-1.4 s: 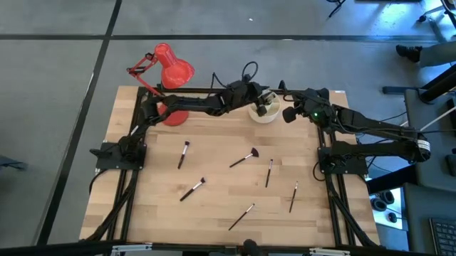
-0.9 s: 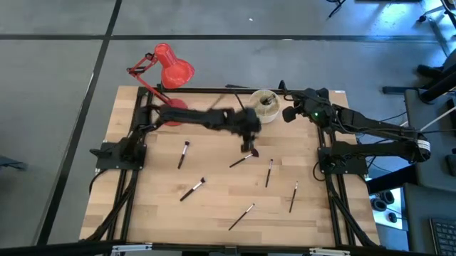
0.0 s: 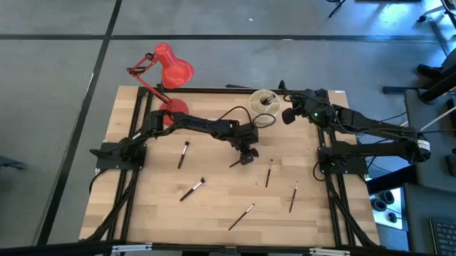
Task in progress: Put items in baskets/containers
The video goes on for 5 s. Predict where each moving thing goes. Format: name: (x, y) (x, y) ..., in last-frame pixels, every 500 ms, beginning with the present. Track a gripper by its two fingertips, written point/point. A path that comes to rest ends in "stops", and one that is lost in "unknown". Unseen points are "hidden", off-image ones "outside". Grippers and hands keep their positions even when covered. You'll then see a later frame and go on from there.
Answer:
fan makeup brush: (245, 157) (249, 140) (254, 124) (266, 97) (268, 96) stops
robot's left gripper: (250, 148)/(252, 155) (253, 150)/(254, 155) (254, 149)/(254, 149) (275, 90)/(275, 91) (274, 84)/(274, 85) (272, 83)/(274, 86) (268, 113)/(270, 119) (219, 137)/(221, 143) (187, 135)/(191, 140) (185, 137)/(191, 142) (186, 143)/(190, 145)
robot's right gripper: (291, 96)/(293, 95) (291, 97)/(293, 96) (291, 97)/(293, 96) (306, 90)/(308, 89) (312, 91)/(313, 90) (310, 92)/(312, 91) (310, 91)/(312, 91) (306, 92)/(307, 92) (300, 96)/(301, 95) stops

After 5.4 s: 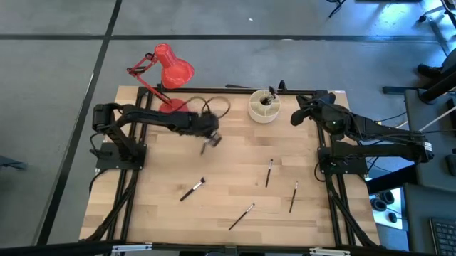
short flat makeup brush: (205, 142) (237, 118) (268, 93) (269, 95) stops
robot's left gripper: (211, 130)/(211, 130) (250, 85)/(250, 86) (269, 83)/(269, 84) (268, 82)/(268, 83) (265, 83)/(268, 89) (238, 131)/(240, 137) (212, 172)/(215, 177) (205, 175)/(208, 180) (204, 179)/(204, 180) (203, 176)/(206, 180) (203, 173)/(207, 180)
robot's right gripper: (298, 96)/(300, 95) (298, 95)/(300, 94) (295, 95)/(297, 94) (295, 95)/(297, 94) (295, 95)/(297, 94) (295, 96)/(296, 95) (292, 98)/(294, 97) (292, 98)/(294, 97) (287, 103)/(289, 102) stops

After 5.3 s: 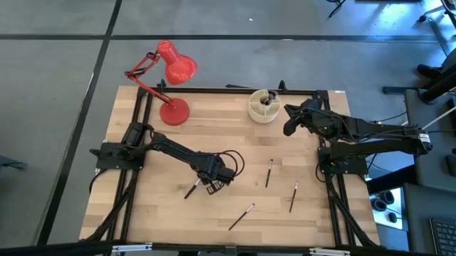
thick angled makeup brush: (195, 186) (197, 180) (239, 133) (262, 97) (266, 91) (268, 95) stops
robot's left gripper: (204, 174)/(206, 177) (206, 171)/(206, 171) (252, 126)/(252, 126) (269, 85)/(269, 86) (270, 82)/(270, 82) (270, 85)/(270, 86) (265, 86)/(267, 90) (255, 146)/(257, 151) (254, 188)/(256, 193) (254, 200)/(255, 205) (250, 206)/(250, 209)
robot's right gripper: (285, 106)/(287, 105) (286, 106)/(287, 105) (292, 100)/(294, 99) (306, 98)/(308, 98) (307, 98)/(308, 98) (306, 99)/(308, 98) (305, 99)/(307, 98) (302, 101)/(304, 101) (295, 108)/(297, 107) (290, 119)/(291, 118) (293, 118)/(294, 117)

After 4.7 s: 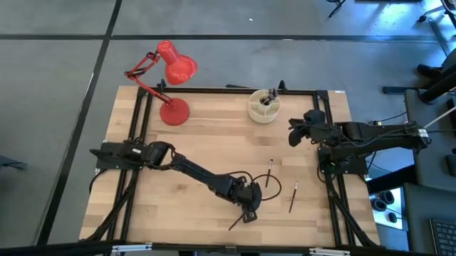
long thin makeup brush: (242, 217) (238, 210) (236, 197) (260, 118) (269, 88) (270, 92) (270, 96) stops
small thin makeup brush: (269, 174) (269, 174) (269, 174) (269, 174) (269, 174) (269, 174) (269, 174) (269, 174) (269, 174) (269, 174) (267, 163)
robot's left gripper: (251, 202)/(252, 207) (249, 207)/(250, 209) (252, 196)/(252, 197) (276, 105)/(277, 105) (275, 78)/(275, 79) (276, 84)/(276, 84) (277, 97)/(279, 101) (279, 137)/(282, 144) (270, 152)/(274, 157) (269, 160)/(272, 166) (266, 167)/(267, 168)
robot's right gripper: (290, 121)/(291, 120) (293, 117)/(294, 116) (293, 117)/(294, 116) (297, 117)/(299, 116) (306, 112)/(308, 111) (312, 107)/(314, 106) (313, 107)/(315, 107) (311, 107)/(313, 107) stops

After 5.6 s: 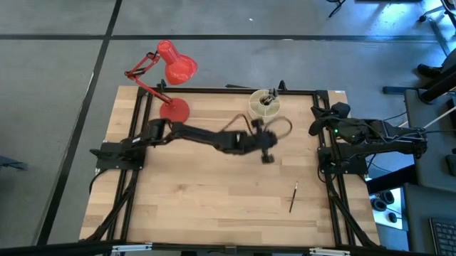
small thin makeup brush: (265, 149) (276, 96) (274, 93) (272, 96) stops
robot's left gripper: (275, 138)/(275, 138) (285, 87)/(285, 87) (281, 82)/(281, 82) (280, 85)/(281, 85) (285, 101)/(286, 104) (276, 140)/(278, 144) (263, 155)/(264, 160) (245, 151)/(246, 154) (222, 137)/(223, 139) (216, 137)/(217, 139) (216, 135)/(217, 138)
robot's right gripper: (309, 109)/(311, 108) (309, 109)/(311, 108) (309, 109)/(311, 108) (309, 109)/(311, 108) (309, 109)/(311, 108) (305, 115)/(307, 114) (296, 151)/(298, 150) (293, 171)/(294, 170) (290, 181)/(293, 179) (294, 186)/(299, 184) (297, 185)/(298, 185)

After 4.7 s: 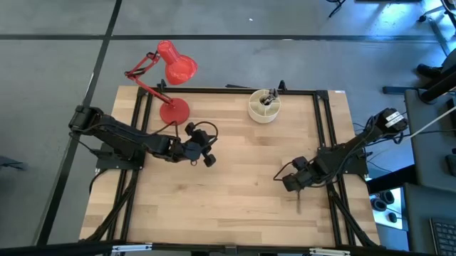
fine-tipped makeup brush: (298, 198) (299, 198) (295, 180) (286, 151) (280, 133) (275, 116) (269, 99) stops
robot's left gripper: (216, 137)/(217, 139) (216, 135)/(217, 138) (215, 135)/(217, 137) (214, 131)/(216, 133) (214, 128)/(216, 130) (214, 129)/(216, 131) (212, 124)/(213, 126) (200, 116)/(201, 116) (182, 121)/(182, 122) (180, 129)/(181, 130) (177, 130)/(177, 131)
robot's right gripper: (297, 186)/(299, 185) (297, 186)/(297, 186) (281, 171)/(282, 171) (274, 130)/(274, 130) (271, 85)/(271, 85) (266, 83)/(267, 82) (264, 91)/(271, 87) (261, 130)/(262, 124) (278, 142)/(278, 141) (293, 148)/(293, 148) (294, 151)/(294, 151)

